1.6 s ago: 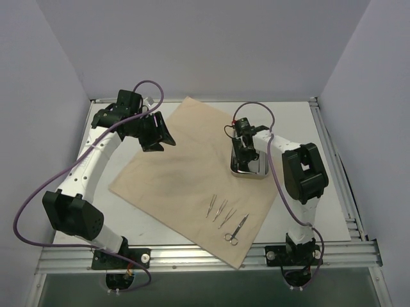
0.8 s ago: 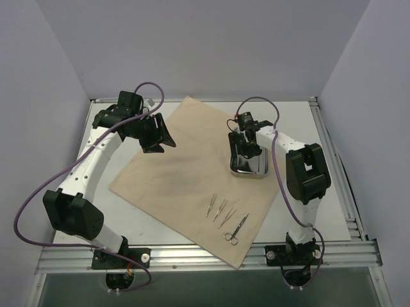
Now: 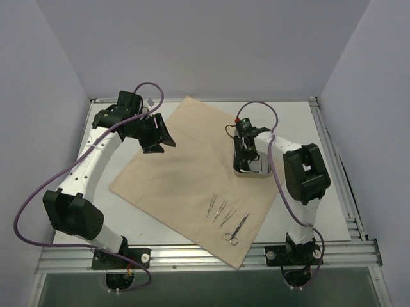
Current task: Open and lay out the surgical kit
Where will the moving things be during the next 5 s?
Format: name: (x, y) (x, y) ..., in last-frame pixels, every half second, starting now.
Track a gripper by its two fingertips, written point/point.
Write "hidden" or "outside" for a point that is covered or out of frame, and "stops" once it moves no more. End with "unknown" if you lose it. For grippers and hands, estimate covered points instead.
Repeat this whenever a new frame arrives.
left gripper: (176, 146)/(164, 152) (176, 146)/(164, 152) (176, 146)/(164, 152) (176, 146)/(164, 152) (177, 146)/(163, 154) (179, 145)/(165, 154) (183, 143)/(168, 153) (186, 143)/(172, 153) (189, 142)/(174, 152) (212, 139)/(199, 152) (238, 135)/(228, 152)
right gripper: (240, 168)/(247, 169) (243, 168)/(249, 169) (245, 168)/(251, 169) (246, 167)/(251, 168) (249, 161)/(255, 161) (252, 158)/(256, 159) (253, 155)/(257, 158) (256, 153)/(258, 155) stops

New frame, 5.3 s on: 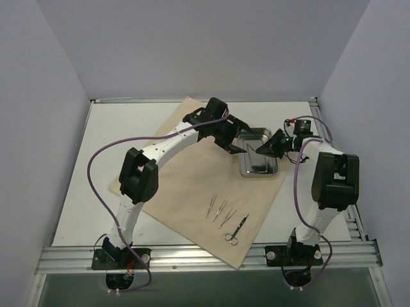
slim metal scalpel handle: (250, 155) (249, 154) (250, 154) (250, 154) (250, 154) (250, 154) hidden hidden hidden hidden (252, 144)
left gripper: (254, 133)/(247, 152) (255, 144)/(246, 159) (256, 141)/(246, 156) (247, 128)/(238, 145) (234, 115)/(225, 133) (211, 125)/(202, 143) (208, 127)/(199, 145) (206, 126)/(197, 145) (206, 126)/(197, 144) stops
right gripper: (256, 151)/(258, 153) (256, 152)/(258, 154) (256, 152)/(259, 155) (253, 155)/(259, 157) (252, 160)/(260, 160) (250, 163)/(258, 163) (251, 165)/(257, 165) (252, 164)/(256, 164) (252, 162)/(256, 163) (252, 159)/(255, 160) (252, 156)/(254, 157)

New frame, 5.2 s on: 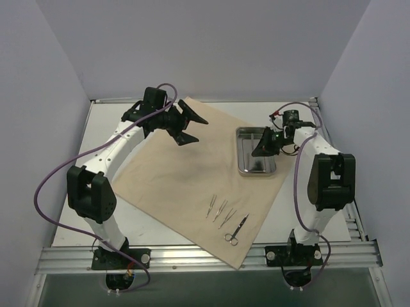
slim metal scalpel handle: (252, 144) (229, 141) (212, 140) (206, 141) (201, 145) (196, 153) (197, 193) (199, 201) stops
left gripper: (208, 123)/(199, 141) (210, 135)/(199, 147) (211, 142)/(201, 150) (209, 145)/(199, 152) (204, 147)/(199, 150) (199, 153)/(196, 154) (201, 193)/(198, 193) (203, 202)/(200, 201) (204, 203)/(200, 202) (204, 201)/(198, 199) (200, 192)/(192, 190)
right gripper: (252, 154)/(254, 156) (230, 154)/(232, 156) (214, 154)/(215, 157) (207, 157)/(209, 159) (202, 159)/(204, 162) (204, 150)/(217, 152) (235, 146)/(251, 149) (242, 149)/(259, 153) (243, 155)/(259, 158) (242, 156)/(259, 159) (242, 159)/(259, 162)

